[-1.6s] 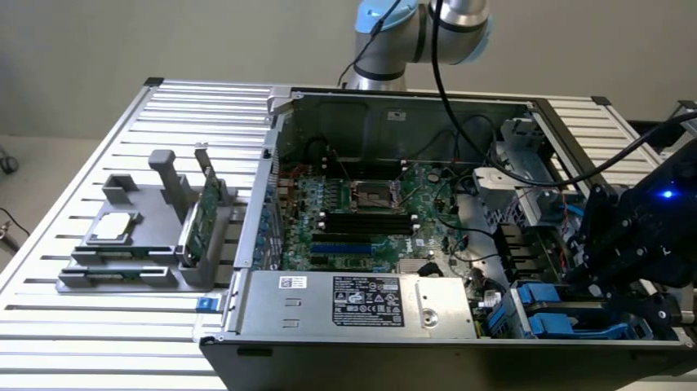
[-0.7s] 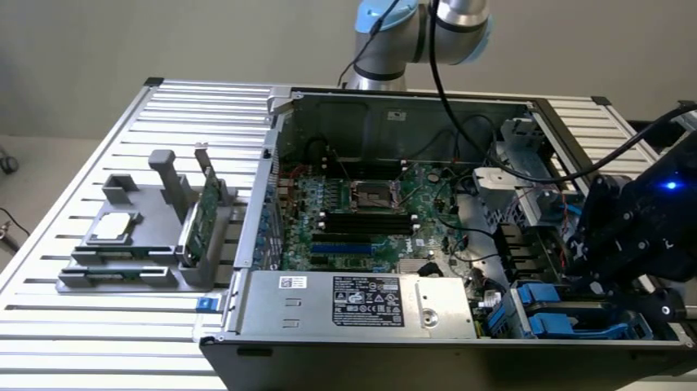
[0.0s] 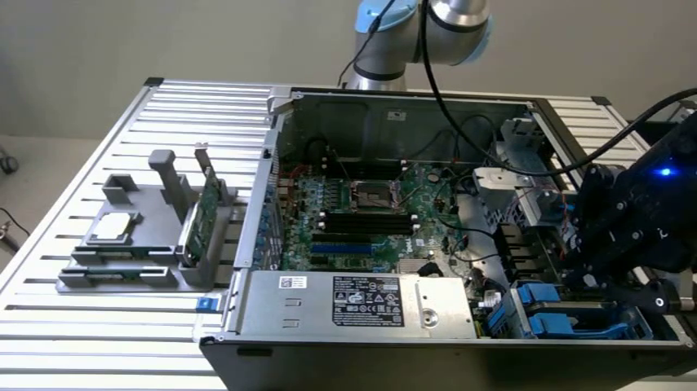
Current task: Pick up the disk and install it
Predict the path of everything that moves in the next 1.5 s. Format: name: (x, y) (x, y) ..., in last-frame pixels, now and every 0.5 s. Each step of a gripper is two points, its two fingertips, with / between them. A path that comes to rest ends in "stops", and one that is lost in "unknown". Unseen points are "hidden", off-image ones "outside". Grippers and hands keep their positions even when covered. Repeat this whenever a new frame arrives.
gripper: (570, 288)/(565, 274) (564, 283)/(559, 270) (561, 277)/(561, 276) (561, 277)/(561, 276)

